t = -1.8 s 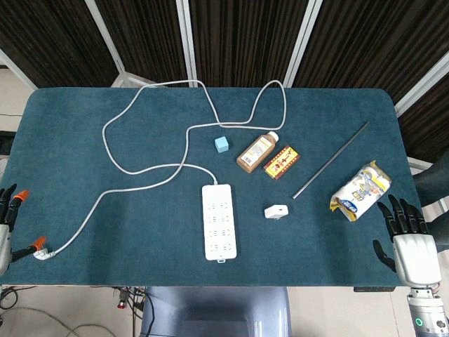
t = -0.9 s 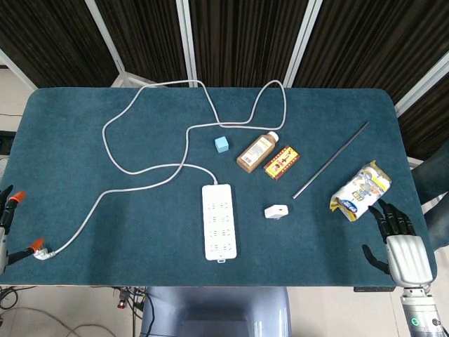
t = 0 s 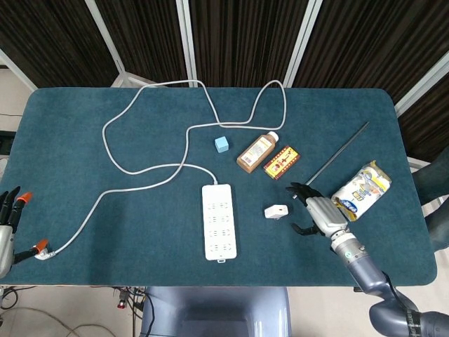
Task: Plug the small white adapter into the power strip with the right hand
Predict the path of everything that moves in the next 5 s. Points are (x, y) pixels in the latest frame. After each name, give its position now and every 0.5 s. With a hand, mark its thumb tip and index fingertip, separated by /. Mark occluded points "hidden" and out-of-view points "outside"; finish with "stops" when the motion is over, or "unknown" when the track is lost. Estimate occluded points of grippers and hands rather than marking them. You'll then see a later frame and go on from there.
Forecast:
small white adapter: (276, 211) (276, 211) (276, 211) (276, 211) (276, 210) (274, 209) (266, 204) (251, 195) (237, 192) (227, 194) (223, 197)
left robot hand: (47, 240)/(32, 193) (47, 240)/(32, 194) (46, 240)/(31, 193) (46, 240)/(30, 194) (46, 241)/(32, 195) (47, 242)/(34, 197) (45, 241)/(31, 197) (42, 240)/(27, 195) stops
right robot hand: (292, 224)/(286, 188) (276, 220)/(271, 189) (275, 220)/(269, 197) (274, 219)/(269, 202) (275, 217)/(271, 202) (273, 215)/(270, 200) (267, 210)/(262, 195) (252, 201)/(245, 186) (236, 199)/(231, 183) (224, 201)/(220, 185) (221, 202)/(217, 186)

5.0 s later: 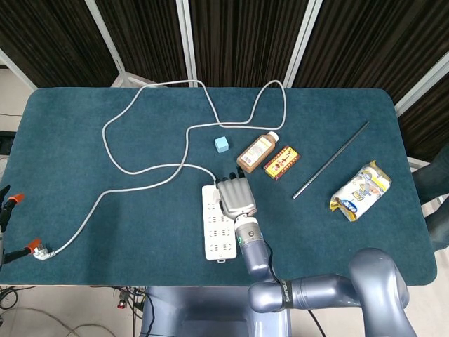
right robot hand: (221, 202)/(217, 186) (218, 204)/(215, 187) (219, 205)/(215, 188) (218, 207)/(214, 190) (218, 207)/(214, 191) (218, 208)/(214, 191) (218, 206)/(214, 190) (218, 207)/(214, 190) (217, 208)/(213, 191) stops

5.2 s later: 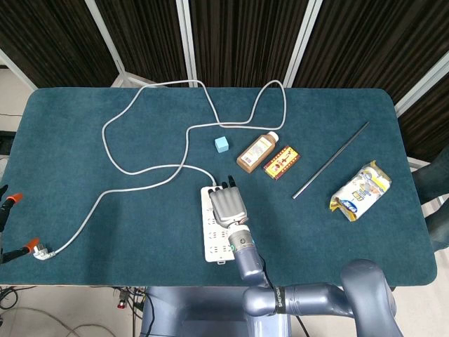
left robot hand: (38, 239)/(22, 194) (38, 239)/(22, 194) (38, 239)/(22, 194) (39, 239)/(23, 194) (39, 239)/(24, 194) (40, 239)/(26, 195) (42, 240)/(27, 196) (42, 240)/(29, 196) (43, 241)/(30, 197) stops
right robot hand: (214, 210)/(209, 191) (215, 210)/(210, 191) (214, 210)/(210, 191) (217, 211)/(211, 192) (217, 212)/(211, 194) (219, 214)/(212, 194) (220, 206)/(212, 185) (231, 191)/(227, 171) (247, 182)/(246, 165) (248, 186)/(248, 170) (236, 203)/(232, 187)

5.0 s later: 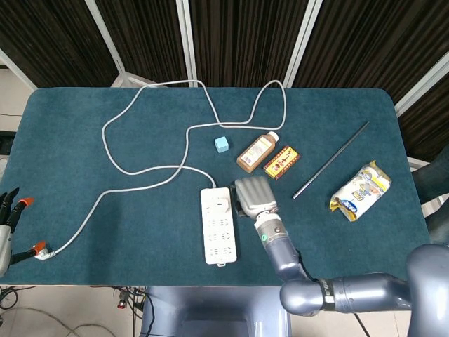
right robot hand: (237, 203)/(233, 187) (219, 201)/(217, 186) (211, 204)/(209, 189) (208, 206)/(206, 191) (208, 206)/(207, 192) (207, 207)/(206, 192) (207, 207)/(206, 192) (207, 207)/(207, 192) (208, 194)/(208, 177) (253, 172)/(251, 149) (313, 198)/(312, 156)

